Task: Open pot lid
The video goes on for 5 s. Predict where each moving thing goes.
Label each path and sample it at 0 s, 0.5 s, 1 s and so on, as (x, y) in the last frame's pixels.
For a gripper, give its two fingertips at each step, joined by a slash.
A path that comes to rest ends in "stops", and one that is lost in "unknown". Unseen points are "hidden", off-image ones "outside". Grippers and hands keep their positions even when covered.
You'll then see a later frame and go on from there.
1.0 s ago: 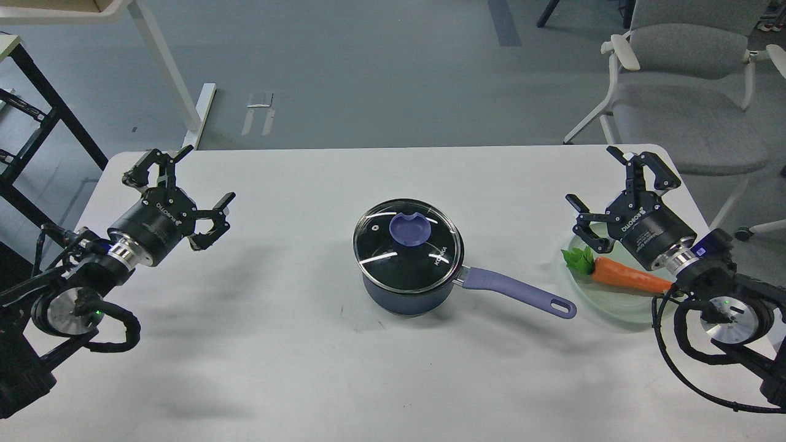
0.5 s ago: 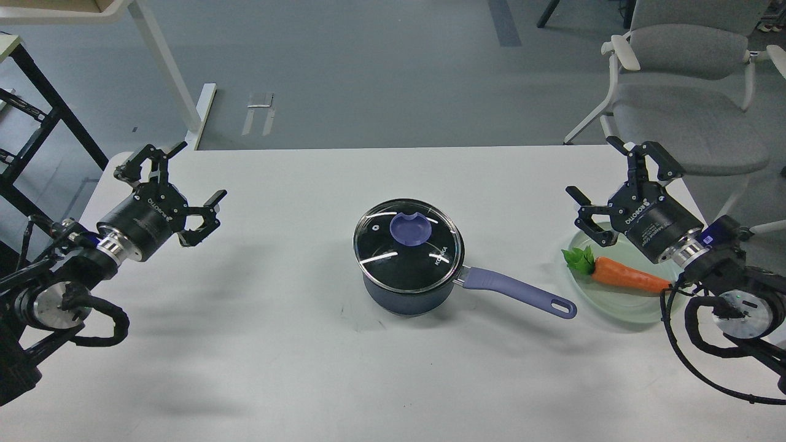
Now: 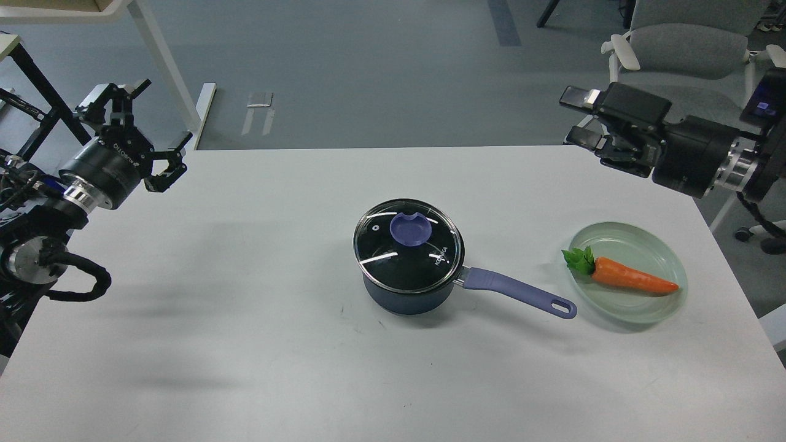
robot's left gripper: (142, 85)/(182, 133) (165, 58)/(202, 109) (194, 59)/(228, 111) (203, 55)/(238, 107) (246, 70)/(267, 120) (411, 165)/(380, 144) (430, 226)/(406, 183) (431, 244)/(408, 200) (425, 246)/(402, 205) (425, 243)/(412, 221) (429, 233)/(421, 219)
robot's right gripper: (570, 90)/(571, 130) (519, 257)/(545, 225) (514, 311)/(532, 273) (514, 312)/(523, 292) (515, 310)/(521, 296) stops

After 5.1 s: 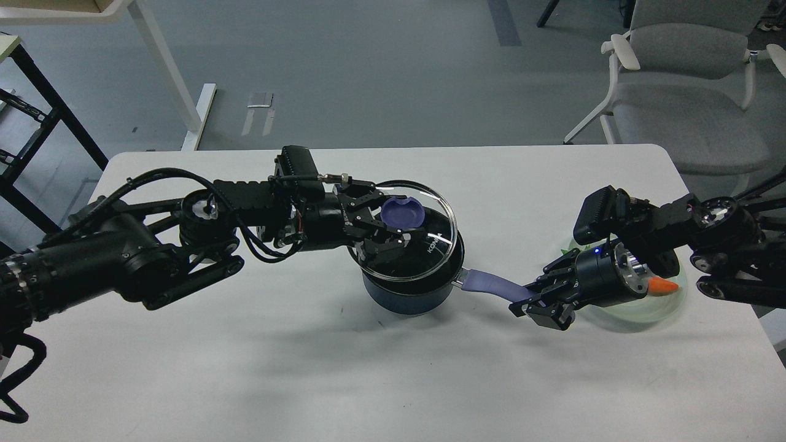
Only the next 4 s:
glass lid with purple knob: (403, 231) (293, 240) (217, 273) (206, 287) (211, 295) stops
robot's left gripper: (418, 225)/(411, 211) (272, 221)/(262, 209) (225, 266)/(213, 254) (222, 285)/(198, 260) (223, 279)/(191, 248) (210, 153)/(187, 173) (183, 98)/(183, 139) (184, 69)/(206, 118) (203, 106)/(237, 150)
robot's right gripper: (515, 311)/(521, 297) (516, 310)/(522, 296) (515, 308)/(521, 294) (514, 308)/(521, 294) (515, 308)/(521, 293) (517, 318)/(534, 279) (503, 224)/(532, 201) (575, 52)/(566, 100) (593, 84)/(559, 130)

